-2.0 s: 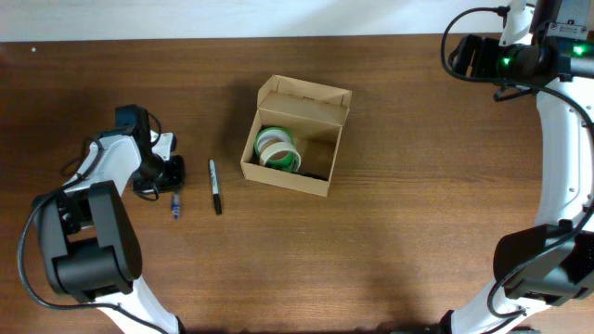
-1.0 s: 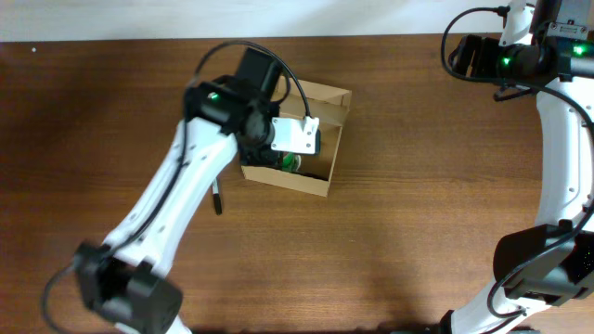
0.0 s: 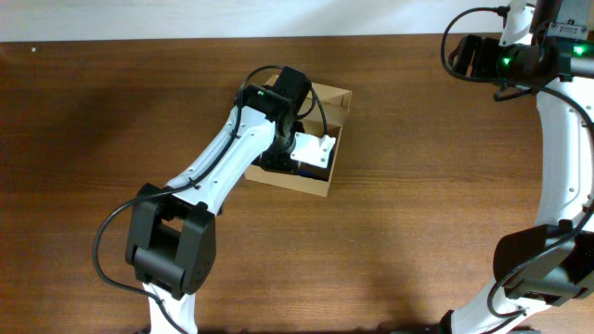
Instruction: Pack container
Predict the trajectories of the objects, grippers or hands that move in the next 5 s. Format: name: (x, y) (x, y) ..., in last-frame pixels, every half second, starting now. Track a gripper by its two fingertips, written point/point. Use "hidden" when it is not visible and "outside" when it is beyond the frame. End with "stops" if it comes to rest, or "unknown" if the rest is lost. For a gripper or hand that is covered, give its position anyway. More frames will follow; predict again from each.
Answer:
black and grey marker: (215, 186) (215, 186) (215, 186) (215, 187) (214, 187) (205, 155) hidden hidden hidden hidden (292, 171)
robot's left gripper: (294, 155)/(290, 171) (283, 104)/(289, 125) (167, 128)/(185, 131) (201, 178)/(218, 177) (215, 185)/(217, 185) (211, 154)/(211, 154) (257, 104)/(257, 104) (299, 145)/(299, 146) (294, 157)/(294, 157) (292, 156)/(290, 169) (297, 109)/(300, 134)

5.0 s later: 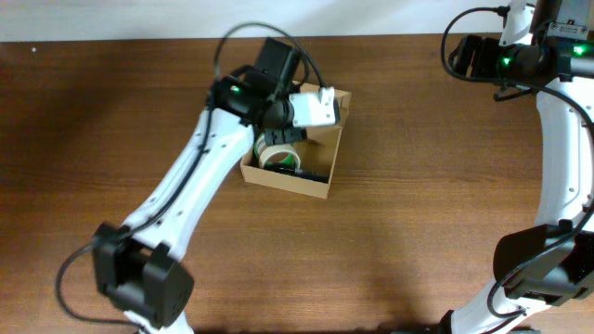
cardboard box with hinged lid: (296, 138) (296, 138) (296, 138) (296, 138) (295, 138) (291, 134) (291, 134) (291, 134) (292, 130) (291, 120) (291, 115)
robot's left gripper: (297, 109)/(300, 134) (215, 60)/(227, 72) (146, 80)/(153, 82) (169, 109)/(175, 110) (170, 110)/(176, 111) (171, 112)/(177, 113) (214, 112)/(214, 112) (244, 105)/(244, 105) (256, 114)/(256, 114) (257, 87)/(257, 87) (255, 77)/(255, 77)
robot's right gripper: (451, 59)/(496, 68) (449, 50)/(493, 58) (428, 89)/(446, 91) (399, 127)/(399, 127) (346, 132)/(346, 132) (335, 117)/(335, 117) (368, 115)/(368, 116) (356, 117)/(356, 117) (340, 119)/(340, 119) (328, 95)/(328, 95) (326, 99)/(326, 99)

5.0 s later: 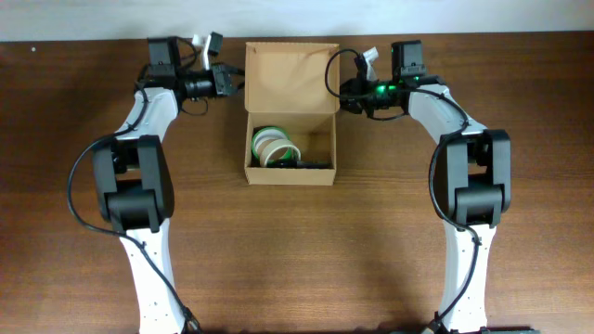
cardboard box with hinged lid: (291, 115) (287, 126) (286, 151) stops
robot's left gripper: (255, 77)/(255, 77) (255, 79)/(255, 79) (246, 87)/(246, 87) (250, 129)/(250, 129) (245, 146)/(245, 146) (244, 144)/(244, 144) (168, 81)/(188, 89) (117, 130)/(146, 138) (113, 220)/(175, 232) stops
robot's right gripper: (326, 99)/(326, 99) (326, 95)/(326, 95) (325, 110)/(325, 110) (317, 137)/(317, 137) (321, 160)/(321, 159) (327, 142)/(327, 142) (411, 62)/(414, 62) (519, 167)/(529, 167) (521, 275)/(548, 278) (488, 260)/(557, 268) (488, 260)/(557, 268)

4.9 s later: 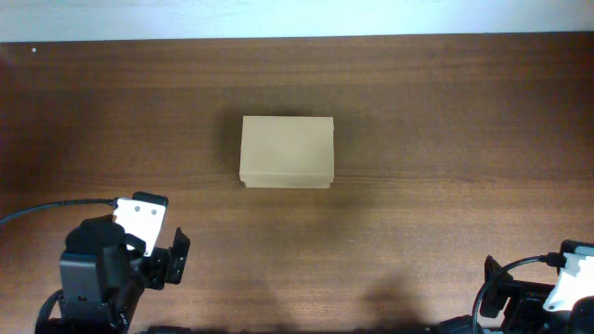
robot's left gripper: (116, 219)/(178, 231) (116, 219)/(178, 231) (117, 219)/(178, 231) (117, 219)/(178, 231) (117, 219)/(178, 231) (117, 219)/(178, 231) (91, 200)/(164, 204) (121, 196)/(184, 197) (130, 201)/(187, 199) (133, 209)/(187, 207) (133, 209)/(187, 207)
robot's right gripper: (488, 260)/(557, 268) (510, 218)/(579, 237) (472, 196)/(521, 215) (453, 206)/(494, 224) stops

